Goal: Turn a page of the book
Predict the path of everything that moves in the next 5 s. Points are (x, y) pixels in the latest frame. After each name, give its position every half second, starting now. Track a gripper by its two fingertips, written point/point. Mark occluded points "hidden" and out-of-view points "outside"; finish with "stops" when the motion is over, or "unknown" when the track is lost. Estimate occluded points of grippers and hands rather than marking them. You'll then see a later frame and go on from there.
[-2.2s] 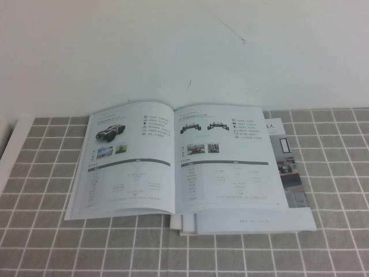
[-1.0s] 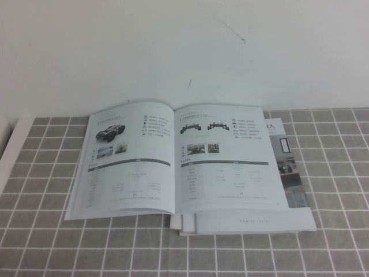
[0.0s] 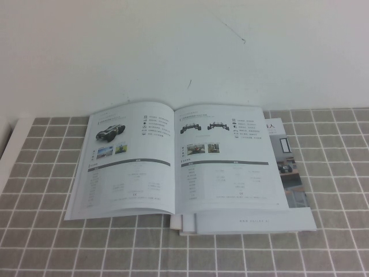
robot's left gripper: outside outside outside outside (31, 174)/(31, 174) (80, 162)/(80, 162) (117, 165)/(117, 165) (183, 178)/(184, 181) (214, 187)/(220, 204) (215, 182)/(221, 199) (210, 187)/(216, 205)
robot's right gripper: outside outside outside outside outside outside (360, 209)/(360, 209) (359, 195)/(359, 195) (353, 200)/(353, 200) (350, 204)/(350, 204) (350, 204)/(350, 204)

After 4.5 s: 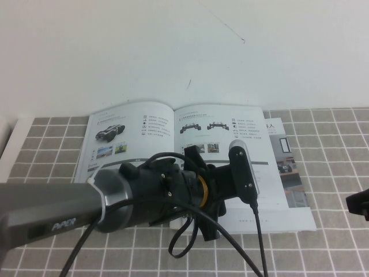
printed book page: (226, 157) (226, 157) (226, 157) (226, 157) (226, 157) (226, 157) (226, 157) (225, 156) (225, 150) (224, 144) (222, 141)
robot's left gripper: (215, 182)/(221, 199) (210, 187)/(216, 205) (213, 196)/(217, 213) (215, 184)/(220, 201) (211, 177)/(218, 194) (217, 186)/(223, 203) (214, 193)/(220, 210) (213, 186)/(219, 203) (211, 181)/(217, 198) (212, 173)/(219, 189) (213, 171)/(220, 187)
robot's right gripper: (350, 204)/(350, 204) (350, 204)/(350, 204) (350, 204)/(350, 204) (351, 204)/(351, 204) (353, 203)/(353, 203) (353, 203)/(353, 203) (353, 203)/(353, 203) (353, 203)/(353, 203) (352, 202)/(352, 202) (322, 190)/(323, 190) (282, 142)/(296, 143)

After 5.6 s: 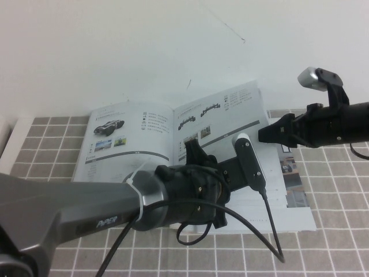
printed book page: (220, 139) (219, 138) (216, 136) (210, 132) (202, 128) (197, 124) (187, 122) (201, 132) (213, 138) (213, 137) (210, 133)
robot's left gripper: (210, 169)/(217, 185) (208, 170)/(214, 186) (252, 204)/(256, 221) (234, 178)/(239, 192) (209, 158)/(216, 171) (196, 151)/(203, 164) (182, 152)/(185, 157) (117, 153)/(117, 153) (172, 123)/(172, 123) (256, 188)/(256, 189) (235, 195)/(235, 195)
robot's right gripper: (259, 136)/(271, 137) (246, 128)/(254, 129) (243, 119)/(250, 122) (240, 108)/(245, 111) (246, 76)/(248, 76) (301, 75)/(301, 75) (250, 186)/(250, 186) (251, 193)/(251, 193) (250, 191)/(250, 191) (249, 190)/(249, 190) (247, 189)/(247, 189)

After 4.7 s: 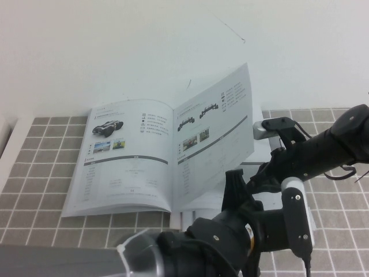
printed book page: (213, 137) (207, 130) (185, 123) (184, 123) (194, 123) (163, 132) (133, 141) (129, 150) (126, 159) (126, 157) (126, 156)
robot's left gripper: (260, 208)/(260, 208) (215, 172)/(215, 172) (169, 145)/(169, 145) (166, 149)/(166, 149) (200, 131)/(200, 131) (142, 38)/(142, 38) (94, 69)/(94, 69) (162, 144)/(162, 144) (148, 177)/(148, 177) (134, 173)/(134, 173) (90, 102)/(90, 102)
robot's right gripper: (249, 190)/(249, 190) (246, 188)/(246, 188) (245, 187)/(245, 187) (233, 129)/(233, 129) (208, 106)/(208, 106) (162, 123)/(162, 123) (146, 139)/(146, 139) (182, 133)/(182, 133) (227, 159)/(227, 159) (233, 163)/(233, 163) (256, 73)/(256, 73)

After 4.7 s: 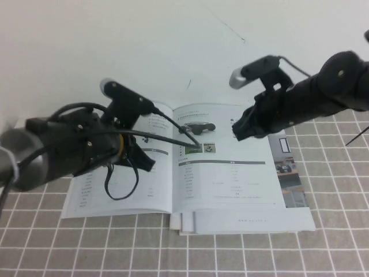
robot's left gripper: (122, 143)/(122, 143) (83, 130)/(83, 130) (48, 249)/(48, 250) (54, 259)/(54, 259) (58, 275)/(58, 275) (35, 251)/(35, 251) outside outside stops
robot's right gripper: (235, 130)/(235, 129) (287, 78)/(287, 78) outside outside outside outside outside outside outside outside outside

